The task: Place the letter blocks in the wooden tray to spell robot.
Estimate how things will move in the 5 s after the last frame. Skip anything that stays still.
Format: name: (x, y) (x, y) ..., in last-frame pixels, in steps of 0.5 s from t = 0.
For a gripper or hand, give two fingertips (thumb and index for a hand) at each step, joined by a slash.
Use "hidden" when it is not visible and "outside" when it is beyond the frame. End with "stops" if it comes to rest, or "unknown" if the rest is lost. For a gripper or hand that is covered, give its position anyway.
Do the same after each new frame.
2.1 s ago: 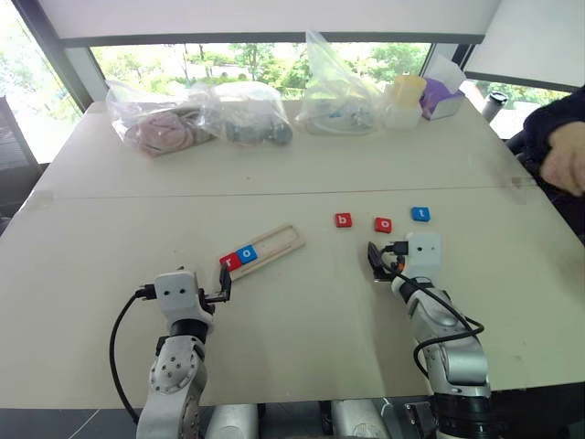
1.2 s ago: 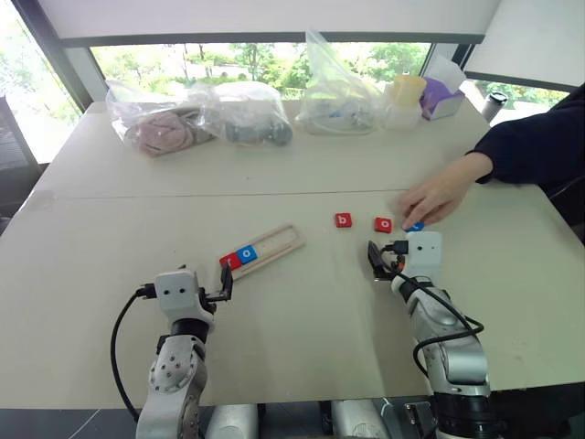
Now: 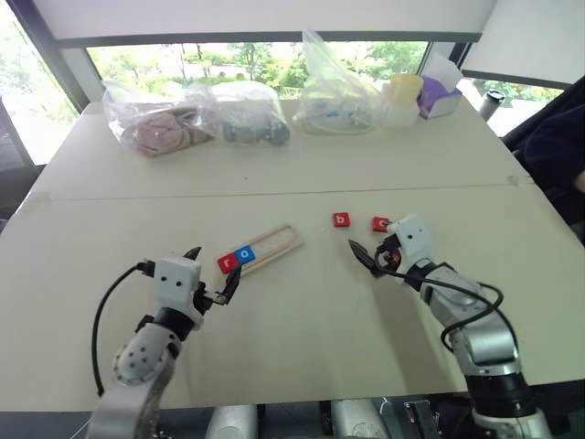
wooden tray: (260, 253) (260, 253) (260, 253) (267, 256) (296, 276) (317, 289) stops
red letter r block: (229, 263) (229, 263) (229, 263) (235, 265) (261, 279) (282, 288) (281, 288) (279, 288) stops
blue letter o block: (245, 255) (245, 255) (245, 255) (252, 258) (280, 275) (301, 286) (301, 286) (299, 286) stops
red letter b block: (341, 219) (341, 219) (342, 219) (344, 220) (347, 220) (345, 220) (344, 220) (343, 220) (339, 220) (349, 219) (380, 240)
left gripper: (201, 247)/(241, 263) (208, 243)/(231, 273) (223, 249)/(237, 282) (232, 251)/(244, 284) (261, 264)/(267, 300) (282, 273)/(284, 310) (270, 269)/(276, 309) (228, 260)/(241, 298) (226, 257)/(242, 294) (227, 256)/(246, 293) (235, 254)/(253, 291)
right gripper: (348, 240)/(380, 223) (342, 257)/(360, 223) (338, 254)/(357, 220) (339, 248)/(359, 214) (357, 238)/(378, 204) (392, 234)/(417, 204) (371, 230)/(396, 202) (334, 217)/(359, 198) (328, 223)/(338, 209) (337, 223)/(347, 210) (369, 244)/(376, 230)
human hand: outside outside (581, 161)/(582, 181) (581, 145)/(583, 166) outside outside outside outside (581, 138)/(583, 159) stops

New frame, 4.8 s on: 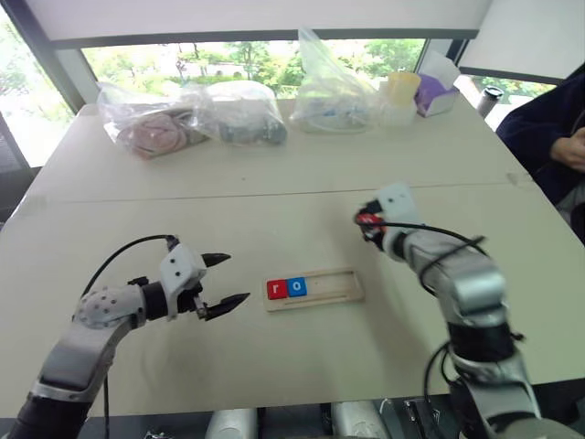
red letter b block: (367, 219) (398, 270) (404, 281) (406, 282) (379, 281) (335, 281) (319, 282) stops
red letter o block: hidden (378, 224) (378, 224) (381, 225) (382, 225) (384, 226) (385, 226) (385, 226) hidden hidden (386, 241)
right gripper: (357, 223)/(365, 210) (387, 275)/(394, 258) (402, 294)/(407, 258) (401, 299)/(401, 259) (374, 295)/(370, 268) (331, 293)/(328, 270) (316, 292)/(312, 272) (314, 279)/(313, 247) (330, 239)/(340, 206) (353, 242)/(364, 219) (376, 244)/(388, 231)

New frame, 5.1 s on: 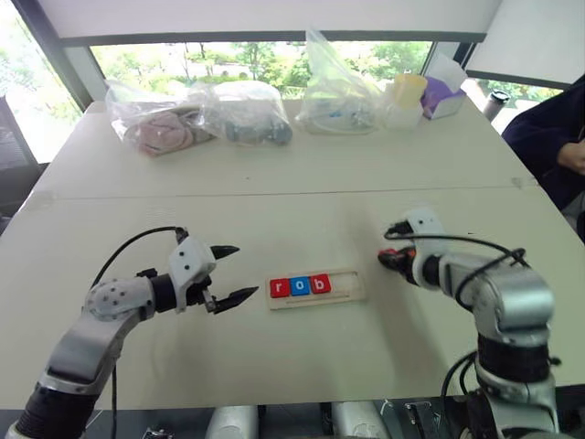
red letter o block: (388, 254) (394, 280) (394, 280) (396, 281) (376, 278) (345, 282) (342, 281) (338, 281) stops
right gripper: (378, 257)/(389, 242) (370, 279)/(391, 261) (388, 295)/(400, 260) (389, 297)/(392, 261) (373, 289)/(374, 268) (343, 293)/(341, 271) (338, 292)/(338, 270) (334, 294)/(333, 269) (336, 291)/(335, 251) (356, 236)/(373, 205) (382, 238)/(408, 215)

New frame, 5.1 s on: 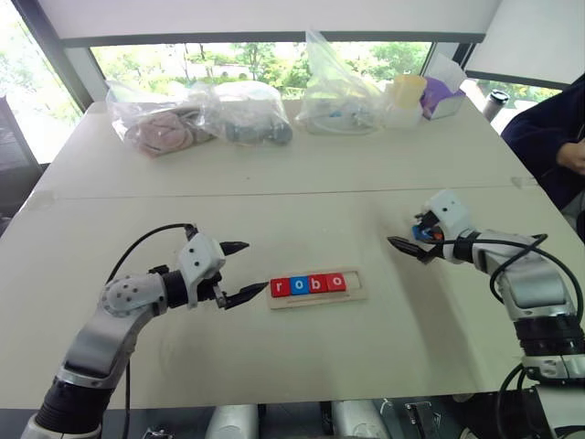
blue letter t block: (421, 232) (421, 232) (420, 230) (416, 257) (411, 283) (404, 290) (394, 281) (375, 274) (358, 280) (351, 281) (349, 279)
right gripper: (387, 238)/(415, 217) (400, 235)/(423, 219) (409, 232)/(425, 223) (405, 261)/(422, 241) (400, 289)/(418, 260) (403, 302)/(412, 269) (392, 293)/(396, 268) (374, 285)/(373, 264) (357, 290)/(355, 269) (351, 292)/(348, 271) (349, 294)/(344, 266)

